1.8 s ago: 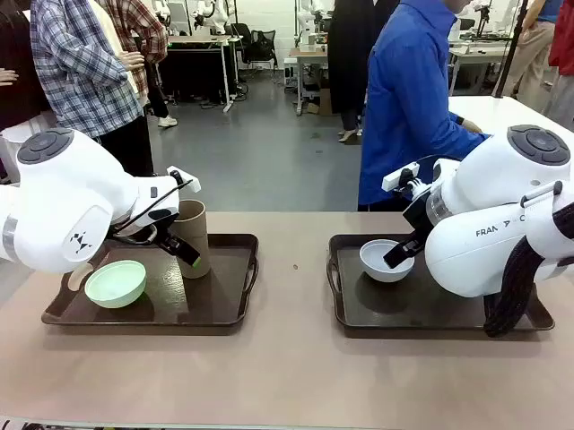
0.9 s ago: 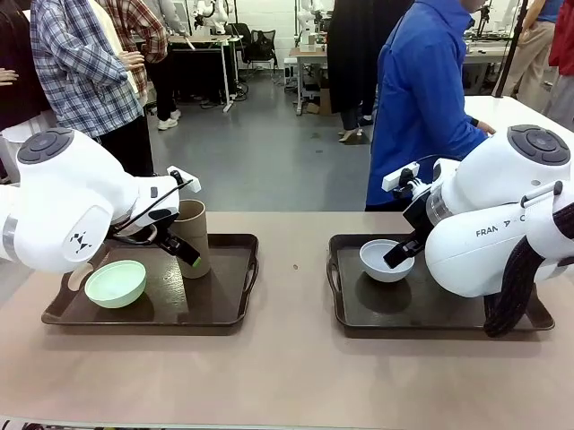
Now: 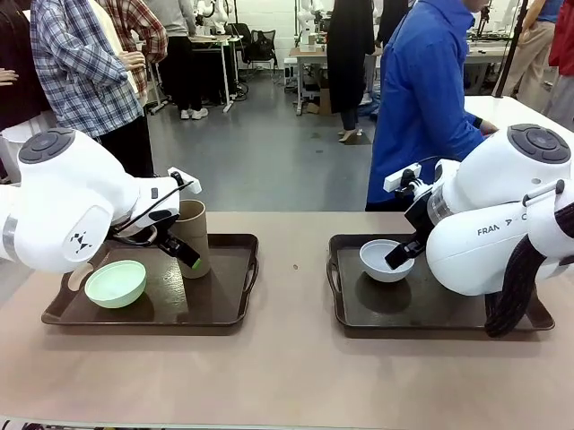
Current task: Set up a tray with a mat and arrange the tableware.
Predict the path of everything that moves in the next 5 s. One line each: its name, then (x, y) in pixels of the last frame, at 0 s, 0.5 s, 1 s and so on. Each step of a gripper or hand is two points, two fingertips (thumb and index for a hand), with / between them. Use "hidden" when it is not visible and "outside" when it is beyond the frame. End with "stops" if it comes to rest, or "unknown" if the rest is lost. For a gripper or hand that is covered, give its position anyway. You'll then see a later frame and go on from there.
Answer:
beige cloth mat: hidden (499, 106) hidden hidden (422, 139) (364, 143) (318, 145) (280, 146) (242, 146) (223, 156) (207, 169)
hand on the left: outside outside outside outside (409, 132)/(410, 142) (346, 132)/(341, 144) (300, 132)/(295, 142) (267, 131)/(263, 138) (234, 131)/(231, 133) (211, 142)/(206, 145) (191, 154)/(185, 156)
hand on the right: (491, 132)/(502, 133) (484, 107)/(498, 103) (473, 111)/(484, 111) (450, 118)/(462, 122) (422, 125)/(435, 132) (373, 130)/(386, 139) (331, 134)/(342, 143) (295, 137)/(302, 145) (258, 140)/(263, 147) (240, 149)/(248, 156) (228, 162)/(236, 171)
robot's left gripper: (195, 263)/(167, 244) (183, 284)/(156, 263) (162, 280)/(132, 259) (132, 263)/(103, 250) (56, 237)/(46, 243) (1, 261)/(6, 280) (33, 258)/(33, 275) (27, 263)/(27, 282) (26, 265)/(24, 283) (31, 268)/(24, 284) (30, 268)/(24, 284)
robot's right gripper: (421, 244)/(390, 264) (424, 261)/(387, 276) (449, 293)/(405, 304) (461, 230)/(416, 232) (552, 158)/(529, 136) outside outside outside outside outside outside

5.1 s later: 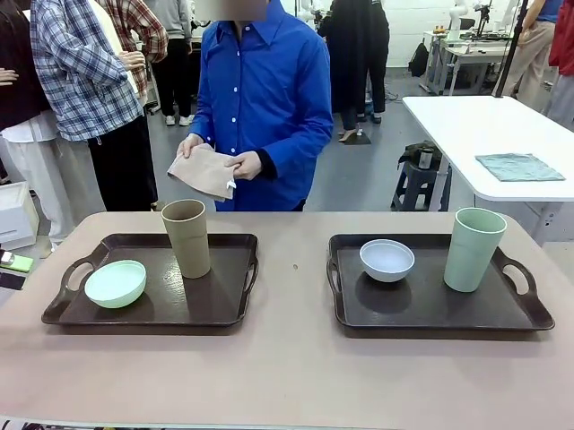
beige cloth mat: (204, 171) (196, 184) (179, 191) (177, 188) (175, 186) (177, 173) (183, 162) (198, 168) (193, 175) (181, 167) (182, 165)
hand on the left: (187, 156)/(180, 158) (176, 170)/(168, 173) (153, 179)/(143, 184) (149, 177)/(140, 182) (145, 175)/(136, 180) (150, 170)/(140, 177) (160, 158)/(152, 169) (181, 129)/(180, 146) (177, 125)/(168, 141) (166, 130)/(160, 140) (174, 129)/(172, 139)
hand on the right: (225, 165)/(233, 174) (216, 170)/(227, 180) (201, 177)/(213, 185) (200, 175)/(213, 183) (199, 172)/(212, 181) (200, 150)/(208, 161) (200, 130)/(201, 141) (190, 135)/(184, 142) (183, 138)/(170, 147) (178, 133)/(167, 139) (181, 131)/(173, 144)
robot's left gripper: (30, 268)/(24, 284) (30, 268)/(24, 284) (30, 268)/(24, 284) (37, 245)/(25, 257) (33, 248)/(21, 262) (22, 208)/(0, 217) (43, 226)/(9, 224) (66, 238)/(27, 230) (58, 235)/(18, 229) (75, 231)/(38, 225) (97, 215)/(62, 208)
robot's right gripper: outside outside outside outside outside outside (499, 186)/(506, 214) (368, 204)/(351, 236) (379, 196)/(364, 227) (353, 187)/(345, 221) (262, 160)/(269, 193)

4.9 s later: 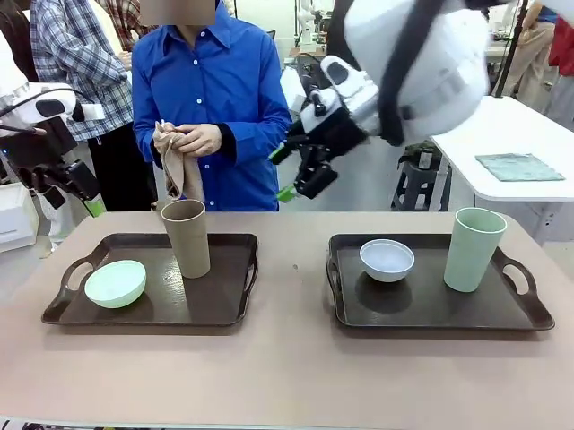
beige cloth mat: (181, 164) (186, 170) (188, 168) (186, 163) (175, 159) (168, 154) (173, 156) (180, 161) (187, 166) (190, 164) (192, 162)
hand on the left: (171, 128)/(170, 139) (183, 132)/(177, 139) (164, 131)/(156, 136) (140, 130)/(130, 133) (118, 101)/(122, 111) (133, 88)/(141, 101) (152, 96)/(157, 108) (169, 106)/(171, 118) (186, 117)/(185, 129) (182, 121)/(183, 131) (179, 125)/(181, 134)
hand on the right: (179, 130)/(172, 143) (187, 134)/(176, 147) (210, 140)/(208, 151) (234, 148)/(237, 158) (241, 159)/(242, 171) (229, 154)/(229, 166) (214, 143)/(215, 154) (200, 131)/(202, 141) (186, 119)/(189, 128) (189, 121)/(188, 130) (191, 122)/(187, 131)
robot's left gripper: (97, 214)/(62, 206) (104, 232)/(71, 225) (112, 236)/(80, 228) (110, 243)/(78, 235) (97, 263)/(65, 255) (98, 280)/(69, 271) (102, 283)/(73, 274) (110, 285)/(81, 278) (113, 287)/(100, 285) (102, 286)/(96, 285) (100, 283)/(96, 283)
robot's right gripper: (271, 163)/(277, 197) (247, 176)/(247, 202) (240, 194)/(236, 219) (234, 202)/(232, 227) (228, 210)/(224, 234) (212, 225)/(207, 246) (199, 234)/(196, 253) (187, 240)/(184, 259) (183, 244)/(181, 257) (184, 240)/(183, 257) (181, 249)/(181, 252)

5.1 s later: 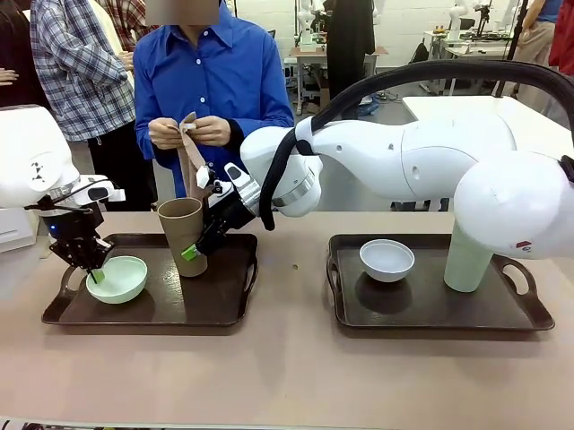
light green bowl: (117, 279) (118, 248) (107, 209) (99, 191) (99, 192) (99, 192) (99, 192) (99, 192) (99, 192) (99, 192) (101, 200)
tall brown cup: (184, 236) (178, 206) (176, 174) (176, 162) (176, 162) (176, 162) (176, 162) (176, 162) (176, 162) (176, 162) (181, 169)
beige cloth mat: (192, 161) (180, 160) (175, 157) (166, 207) (150, 246) (145, 270) (147, 292) (148, 299) (149, 295) stops
hand on the left: (178, 125)/(181, 134) (119, 111)/(124, 122) (88, 102)/(92, 115) (64, 169)/(67, 185) (30, 239)/(22, 248) (40, 257)/(27, 262) (79, 247)/(67, 251) (108, 234)/(96, 238) (130, 218)/(118, 222) (143, 209)/(132, 213) outside
hand on the right: (192, 123)/(187, 132) (223, 117)/(222, 126) outside (248, 206)/(250, 215) (245, 241)/(240, 253) (247, 252)/(243, 265) (252, 243)/(256, 254) (259, 230)/(264, 240) (268, 216)/(270, 223) (289, 209)/(292, 215) (313, 212)/(318, 218)
robot's left gripper: (98, 281)/(97, 281) (102, 265)/(100, 265) (88, 201)/(86, 201) (79, 193)/(77, 192) stops
robot's right gripper: (183, 246)/(182, 253) (182, 220)/(181, 238) (182, 176)/(181, 198) (183, 167)/(182, 189) stops

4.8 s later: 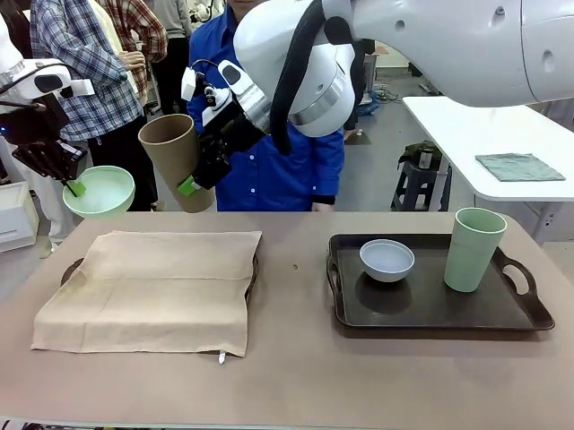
light green bowl: (99, 192) (104, 213) (109, 235) (117, 251) (127, 257) (134, 260) stops
tall brown cup: (176, 162) (188, 180) (199, 199) (207, 221) (210, 236) stops
hand on the left: outside outside (180, 199)/(177, 206) (180, 198)/(176, 205) (194, 199)/(188, 205) (226, 199)/(222, 206) outside outside outside (455, 167)/(449, 177) (487, 165)/(483, 176)
hand on the right: (314, 212)/(319, 219) (311, 211)/(317, 217) (309, 210)/(314, 216) outside outside outside outside outside (385, 168)/(387, 174) outside outside
robot's left gripper: (79, 193)/(77, 192) (87, 217)/(85, 217) (92, 241)/(90, 241) (100, 257)/(98, 257) (108, 259)/(106, 259) (118, 262)/(116, 262) (132, 260)/(105, 260) (126, 261)/(106, 261) (123, 253)/(90, 253) (102, 245)/(70, 234) (93, 222)/(57, 206)
robot's right gripper: (183, 168)/(182, 191) (192, 175)/(191, 197) (200, 202)/(198, 222) (206, 225)/(204, 245) (211, 242)/(209, 261) (210, 244)/(209, 262) (211, 242)/(210, 263) (222, 244)/(221, 264) (257, 240)/(253, 258) (323, 205)/(301, 220) (355, 175)/(317, 189)

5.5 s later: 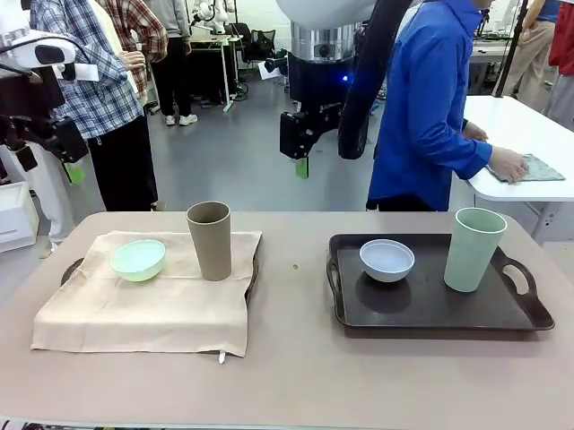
teal cloth mat: (519, 167) (523, 166) (520, 157) (509, 143) (495, 140) (470, 147) (429, 150) (396, 155) (396, 164) (396, 172) (396, 177)
hand on the left: (527, 164)/(525, 175) (533, 165)/(532, 176) (528, 152)/(529, 161) (516, 132)/(517, 140) (493, 126)/(493, 135) (458, 130)/(456, 139) (414, 134)/(409, 143) (378, 138)/(371, 148) (375, 145)/(368, 155) (373, 152)/(364, 162) (371, 157)/(362, 166)
hand on the right: (476, 136)/(488, 139) (500, 141)/(512, 137) (505, 137)/(516, 140) (501, 123)/(511, 128) (491, 122)/(501, 126) (470, 128)/(481, 133) (438, 134)/(448, 138) (414, 140)/(423, 144) (419, 150)/(428, 155) (425, 160)/(434, 167) (428, 167)/(438, 174)
robot's left gripper: (77, 181)/(35, 170) (81, 185)/(40, 174) (81, 185)/(40, 173) (81, 185)/(40, 173) (81, 185)/(40, 173) (71, 180)/(34, 175) (45, 178)/(10, 189) (54, 171)/(29, 194) (57, 173)/(32, 196) (54, 164)/(34, 196) (34, 126)/(35, 177)
robot's right gripper: (344, 158)/(304, 176) (344, 158)/(304, 176) (344, 158)/(304, 176) (345, 158)/(304, 176) (345, 158)/(304, 176) (379, 145)/(335, 158) (521, 138)/(466, 127) outside outside outside outside

